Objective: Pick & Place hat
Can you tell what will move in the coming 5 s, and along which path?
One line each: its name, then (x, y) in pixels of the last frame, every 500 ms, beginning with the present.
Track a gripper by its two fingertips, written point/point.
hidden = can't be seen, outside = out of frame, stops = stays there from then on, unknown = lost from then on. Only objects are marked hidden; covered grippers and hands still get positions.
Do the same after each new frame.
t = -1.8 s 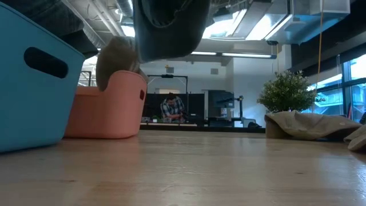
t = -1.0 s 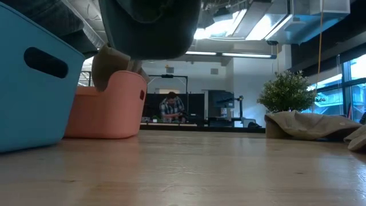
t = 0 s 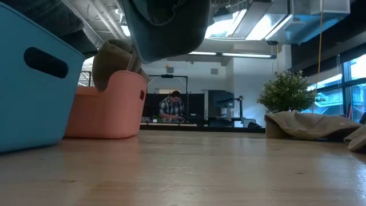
dark baseball cap: (166, 21) (166, 20) (169, 15) (166, 7) (125, 2) (86, 0) hidden (37, 5) (41, 9) (40, 13) (35, 16)

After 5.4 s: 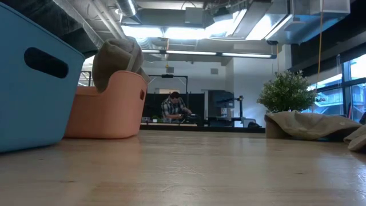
robot's right gripper: outside outside outside outside outside outside (279, 19)/(289, 25) (268, 44)/(283, 47) (236, 44)/(250, 50) (221, 59)/(234, 65) (266, 89)/(281, 94)

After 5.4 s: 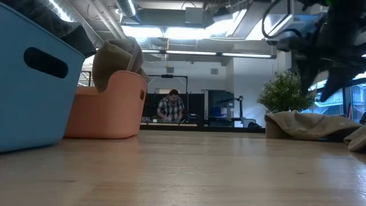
tan baseball cap: (312, 126) (312, 126) (312, 126) (312, 126) (310, 127) (295, 117) (241, 66) (214, 29) (201, 26) (194, 26) (192, 24)
robot's right gripper: (301, 97)/(319, 102) (329, 103)/(349, 103) (334, 117)/(356, 117) (322, 130)/(343, 131) (334, 145)/(345, 146) (307, 126)/(307, 126) (252, 36)/(253, 36) outside outside outside outside

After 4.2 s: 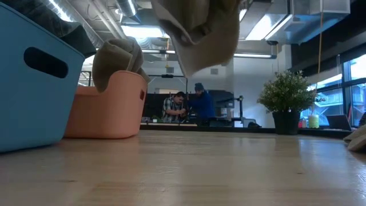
tan baseball cap: (197, 27) (192, 25) (191, 23) (161, 13) (121, 6) (113, 19) (97, 46) (98, 65) (99, 68) stops
robot's left gripper: outside outside outside outside outside outside (103, 21)/(104, 21) (107, 42)/(108, 42) (120, 52)/(123, 51) (128, 36)/(137, 34) outside
robot's right gripper: outside outside outside outside outside outside outside outside outside outside outside/(269, 15)

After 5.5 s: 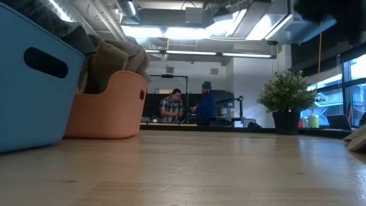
tan baseball cap: (359, 138) (358, 138) (330, 133) (319, 130) (315, 127) (315, 127) (280, 86) (246, 45) (216, 19) (193, 18) (169, 16)
robot's left gripper: (134, 3)/outside (136, 4)/outside (141, 7)/outside (145, 10)/(150, 2) (160, 14)/(164, 3) (168, 22)/(172, 10) (171, 19)/(175, 7) (177, 13)/outside outside outside outside
robot's right gripper: (356, 45)/outside outside (305, 111)/(339, 129) (269, 29)/(295, 55) outside (361, 106)/outside (356, 109)/(357, 110) outside outside outside outside

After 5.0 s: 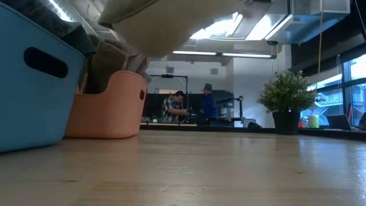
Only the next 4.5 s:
tan baseball cap: (169, 16) (164, 21) (161, 22) (163, 19) (166, 14) hidden (63, 1) (79, 8) (78, 5) (54, 3)

